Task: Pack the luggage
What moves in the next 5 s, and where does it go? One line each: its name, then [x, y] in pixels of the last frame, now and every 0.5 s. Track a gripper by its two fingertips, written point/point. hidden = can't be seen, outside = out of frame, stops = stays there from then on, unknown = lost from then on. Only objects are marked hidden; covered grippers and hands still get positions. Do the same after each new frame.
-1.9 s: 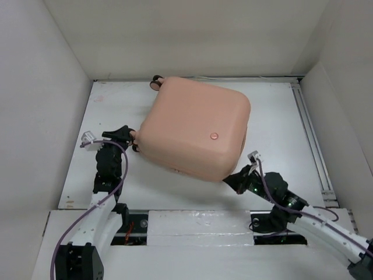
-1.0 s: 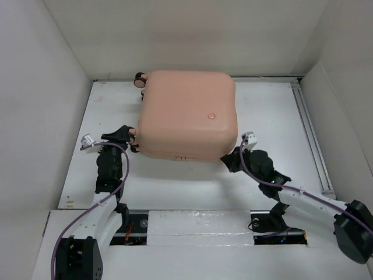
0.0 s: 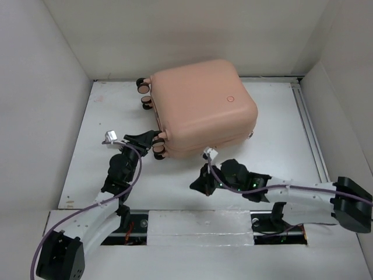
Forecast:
robot's left gripper: [149, 134]/[152, 131] [143, 130]/[143, 129] [144, 144]/[154, 135] [158, 143]/[161, 136] [160, 142]/[161, 137] [153, 135]/[157, 130] [149, 135]/[154, 129] [149, 134]/[153, 129] [149, 133]/[153, 128] [149, 133]/[153, 128] [147, 131]/[151, 125]
robot's right gripper: [190, 184]/[190, 184] [243, 135]/[247, 134] [245, 143]/[250, 142] [243, 145]/[248, 144] [243, 146]/[247, 144] [242, 144]/[251, 142] [244, 140]/[251, 139] [244, 132]/[248, 131] [245, 133]/[247, 132] [243, 136]/[243, 136] [239, 137]/[239, 137]

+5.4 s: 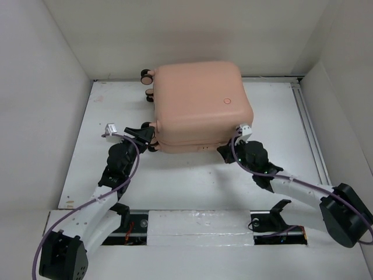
pink hard-shell suitcase: [199, 107] [205, 106] [205, 109] [205, 111] [205, 111] [205, 111] [205, 111] [203, 115] [186, 111] stops
robot's left gripper: [148, 133]/[153, 127] [166, 139]/[172, 135] [194, 148]/[197, 147] [154, 113]/[168, 101] [133, 108]/[138, 92] [142, 92]/[145, 78] [147, 88]/[149, 81] [143, 98]/[144, 90] [130, 132]/[133, 126] [138, 138]/[143, 133] [140, 138]/[144, 134]
robot's right gripper: [216, 149]/[216, 149] [173, 153]/[173, 153] [178, 157]/[178, 157] [186, 170]/[186, 170] [192, 179]/[195, 176] [192, 182]/[195, 180] [193, 182]/[196, 179] [211, 153]/[216, 151] [226, 128]/[231, 126] [230, 150]/[235, 147] [226, 144]/[230, 140]

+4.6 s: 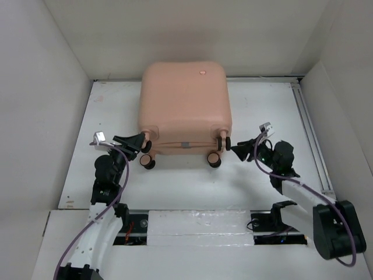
pink hard-shell suitcase: [185, 110] [185, 110] [185, 110] [186, 110] [191, 111] [195, 111] [197, 111] [198, 108] [201, 108] stops
robot's left gripper: [139, 138]/[143, 134] [140, 138]/[145, 134] [141, 138]/[145, 134] [139, 137]/[143, 132] [146, 137]/[150, 133] [150, 139]/[154, 135] [155, 141]/[161, 137] [149, 133]/[157, 128] [163, 132]/[175, 128] [173, 145]/[175, 145] [174, 163]/[180, 163]
robot's right gripper: [231, 147]/[237, 144] [225, 142]/[230, 138] [226, 141]/[226, 141] [204, 155]/[204, 155] [175, 151]/[175, 151] [150, 150]/[150, 150] [177, 167]/[186, 162] [220, 135]/[229, 134] [248, 120]/[259, 121] [215, 153]/[224, 145] [199, 163]/[205, 157]

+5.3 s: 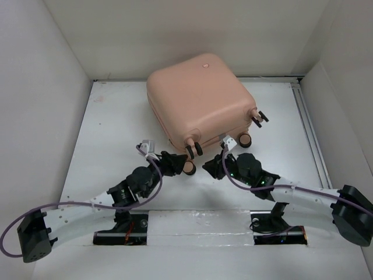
pink hard-shell suitcase: [202, 108] [202, 108] [207, 104] [209, 101] stops
robot's left gripper: [176, 154]/[186, 155] [190, 153]/[201, 155] [209, 151]/[215, 152] [218, 148]/[228, 150] [198, 152]/[205, 153] [201, 149]/[209, 150] [200, 149]/[206, 150] [206, 152]/[213, 153] [206, 148]/[212, 148] [206, 147]/[209, 146] [194, 145]/[196, 145]
robot's right gripper: [202, 165]/[204, 163] [204, 170]/[210, 165] [203, 168]/[209, 164] [211, 167]/[216, 164] [212, 164]/[216, 162] [206, 159]/[213, 156] [213, 154]/[219, 150] [230, 150]/[235, 147] [222, 157]/[227, 153] [222, 158]/[228, 152] [207, 148]/[221, 140]

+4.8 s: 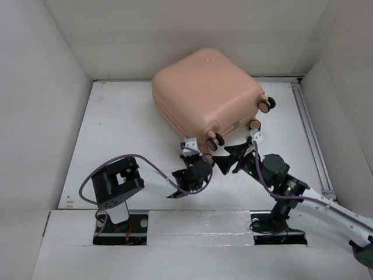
pink hard-shell suitcase: [209, 100] [209, 100] [209, 100] [209, 100] [207, 106] [205, 109] [205, 109] [205, 109] [205, 110] [205, 113] [207, 114]
robot's left gripper: [195, 146]/[197, 146] [197, 147]/[206, 147] [198, 147]/[215, 147] [191, 155]/[206, 154] [191, 154]/[206, 155] [177, 158]/[191, 157] [179, 156]/[191, 156] [180, 155]/[182, 155] [176, 157]/[179, 157] [157, 141]/[159, 140] [171, 153]/[180, 152]
robot's right gripper: [212, 156]/[224, 147] [211, 143]/[226, 136] [208, 142]/[222, 134] [211, 142]/[219, 137] [196, 151]/[203, 144] [189, 158]/[196, 149] [188, 158]/[195, 150] [187, 157]/[194, 149] [187, 160]/[193, 152] [195, 165]/[201, 157] [195, 164]/[201, 157]

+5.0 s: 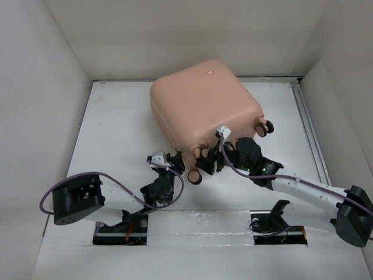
pink hard-shell suitcase: [207, 114] [207, 112] [207, 112] [207, 112] [207, 112] [207, 113] [206, 115] [199, 113] stops
robot's left gripper: [171, 153]/[181, 152] [186, 161]/[197, 162] [193, 168]/[205, 169] [188, 162]/[197, 162] [188, 161]/[191, 161] [186, 160]/[188, 161] [170, 152]/[172, 152] [137, 145]/[149, 138] [121, 142]/[133, 130] [124, 134]/[136, 131] [125, 143]/[137, 140]
robot's right gripper: [195, 164]/[201, 156] [194, 163]/[201, 155] [194, 163]/[200, 156] [194, 162]/[200, 155] [193, 163]/[199, 156] [194, 163]/[200, 156] [196, 165]/[202, 157] [197, 170]/[197, 170] [194, 172]/[196, 168] [222, 161]/[235, 146] [245, 162]/[260, 150]

